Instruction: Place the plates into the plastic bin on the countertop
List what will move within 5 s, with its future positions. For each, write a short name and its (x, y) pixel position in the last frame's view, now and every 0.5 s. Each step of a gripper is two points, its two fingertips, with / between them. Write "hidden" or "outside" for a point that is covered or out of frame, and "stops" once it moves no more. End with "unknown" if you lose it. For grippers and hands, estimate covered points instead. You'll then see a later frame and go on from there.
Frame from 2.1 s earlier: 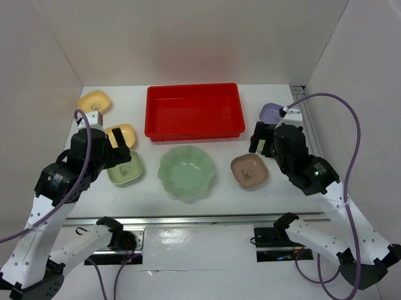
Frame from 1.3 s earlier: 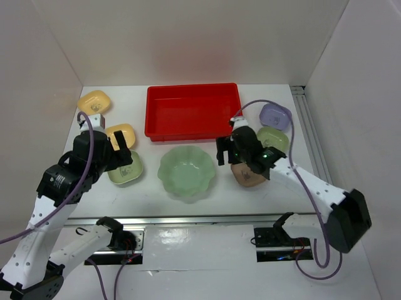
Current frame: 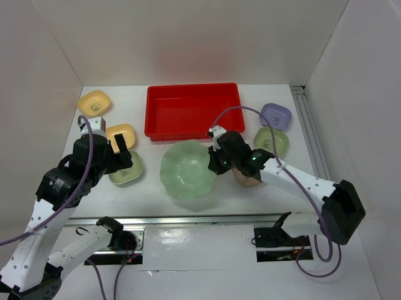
large green scalloped plate: (188, 169) (190, 102) (195, 106) stops
brown square plate: (249, 170) (249, 170) (249, 170) (249, 170) (249, 170) (249, 170) (249, 170) (249, 170) (245, 168) (239, 149) (200, 93)
robot's left gripper: (104, 159)/(130, 153) (105, 161)/(131, 156) (105, 162)/(131, 157) (106, 162)/(132, 158) (124, 160)/(147, 157) (191, 176)/(209, 175) (226, 166)/(243, 164) (226, 168)/(237, 167) (225, 168)/(225, 168) (219, 137)/(219, 137) (179, 88)/(179, 88)
robot's right gripper: (210, 166)/(210, 166) (207, 99)/(207, 99) (213, 114)/(213, 114) (207, 111)/(215, 114) (207, 91)/(224, 93) (247, 74)/(273, 79) (253, 93)/(281, 98) (252, 94)/(279, 99) (255, 94)/(282, 99) (258, 94)/(285, 99) (267, 94)/(295, 100)

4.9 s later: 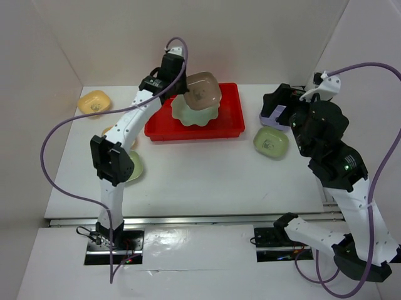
brown square plate: (202, 91) (196, 104) (195, 110) stops
green square plate: (125, 167) (125, 167) (125, 167) (125, 167) (125, 167) (125, 167) (126, 168) (128, 165) (139, 136) (191, 85) (192, 103)
robot's left gripper: (184, 88)/(184, 87) (181, 97)/(182, 97) (168, 92)/(183, 93) (152, 68)/(174, 64) (83, 129)/(104, 113) (80, 153)/(100, 135) (80, 159)/(101, 141) (75, 158)/(96, 140) (75, 156)/(96, 138) (96, 156)/(116, 141) (102, 155)/(122, 142)
robot's right gripper: (265, 93)/(292, 99) (263, 99)/(290, 104) (258, 105)/(285, 109) (214, 133)/(235, 129) (149, 160)/(167, 150) (136, 159)/(152, 150) (136, 159)/(145, 155) (142, 164)/(142, 164) (141, 124)/(141, 124) (213, 86)/(213, 86) (207, 104)/(207, 104)

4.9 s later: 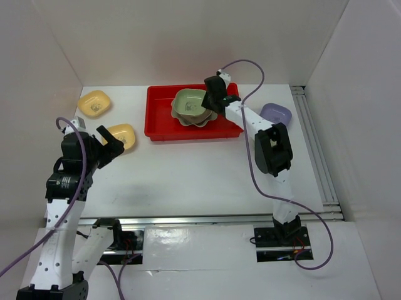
green square plate: (271, 142) (271, 142) (271, 142) (271, 142) (271, 142) (271, 142) (272, 142) (273, 143) (274, 153) (256, 140) (205, 94)
robot's left gripper: (101, 155)/(121, 142) (104, 156)/(124, 144) (106, 156)/(126, 145) (136, 161)/(153, 154) (211, 165)/(229, 166) (248, 158)/(267, 156) (250, 156)/(268, 148) (254, 154)/(263, 150) (259, 153)/(259, 153) (253, 149)/(254, 149) (182, 92)/(182, 92)
robot's right gripper: (207, 103)/(207, 103) (207, 103)/(208, 103) (199, 97)/(216, 101) (201, 78)/(224, 82) (241, 90)/(269, 96) (268, 101)/(294, 111) (272, 104)/(298, 112) (275, 109)/(300, 114) (279, 111)/(304, 116) (276, 111)/(300, 114) (263, 112)/(287, 115)

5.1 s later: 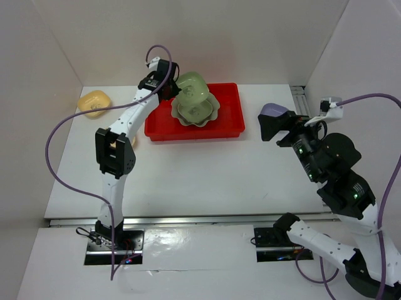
green square plate: (192, 89) (194, 108) (195, 105) (195, 107) stops
purple square plate: (276, 116) (276, 116) (276, 116) (276, 116) (276, 116) (276, 116) (276, 116) (275, 115) (271, 112) (262, 85) (233, 77)
robot's left gripper: (174, 93)/(175, 93) (177, 113)/(177, 113) (179, 110)/(180, 110) (176, 113)/(189, 100) (157, 87)/(176, 73) (141, 132)/(163, 126) (144, 147)/(166, 146) (141, 149)/(164, 146) stops
robot's right gripper: (258, 113)/(282, 115) (252, 112)/(275, 114) (251, 112)/(275, 114) (250, 112)/(274, 114) (233, 116)/(256, 118) (268, 112)/(285, 120) (284, 113)/(301, 122) (284, 123)/(295, 129) (290, 119)/(290, 119) (275, 93)/(275, 93) (239, 75)/(239, 75)

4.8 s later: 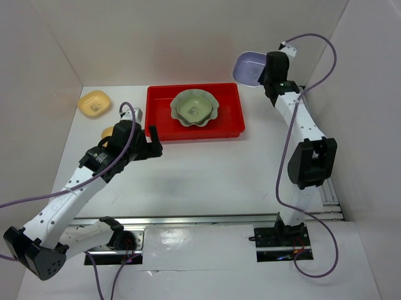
purple square plate: (250, 69) (209, 89) (194, 99) (195, 104) (194, 107) stops
yellow square plate: (119, 138) (119, 138) (119, 138) (119, 138) (119, 138) (119, 138) (119, 138) (119, 137) (114, 115) (153, 95) (190, 94)
robot's left gripper: (138, 149)/(161, 146) (139, 149)/(161, 146) (139, 149)/(161, 146) (139, 150)/(161, 147) (119, 150)/(139, 139) (91, 147)/(107, 132) (97, 155)/(112, 142) (106, 150)/(107, 149) (94, 136)/(94, 136) (139, 103)/(139, 103) (174, 107)/(174, 107)
robot's right gripper: (266, 76)/(266, 76) (204, 83)/(204, 83) (209, 91)/(209, 91) (200, 96)/(214, 92) (207, 77)/(228, 74) (192, 130)/(211, 120) (193, 135)/(211, 123) (192, 135)/(211, 123) (195, 133)/(215, 122) (227, 119)/(249, 116) (230, 120)/(251, 119)

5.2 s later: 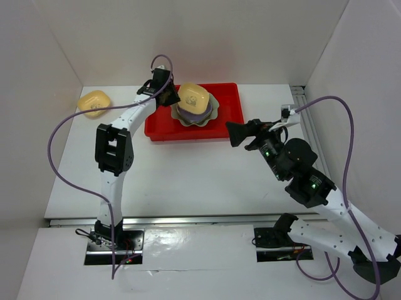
yellow square plate: (193, 98) (194, 106) stops
yellow square plate: (95, 103) (95, 103) (95, 103) (95, 103) (95, 103) (95, 103) (95, 103) (103, 104) (123, 83) (175, 81) (194, 95)
robot's left gripper: (173, 102)/(179, 99) (153, 99)/(170, 90) (87, 127)/(96, 109) (90, 125)/(95, 107) (93, 123)/(96, 105) (97, 121)/(98, 105) (99, 119)/(99, 110) (100, 115)/(100, 115) (107, 87)/(107, 87) (161, 81)/(161, 81) (180, 102)/(181, 102)
robot's right gripper: (226, 121)/(247, 120) (222, 123)/(243, 122) (213, 132)/(234, 129) (206, 147)/(225, 141) (205, 147)/(224, 140) (206, 151)/(225, 144) (211, 147)/(230, 141) (211, 147)/(230, 141) (212, 149)/(232, 144) (240, 131)/(262, 130) (254, 130)/(277, 131)

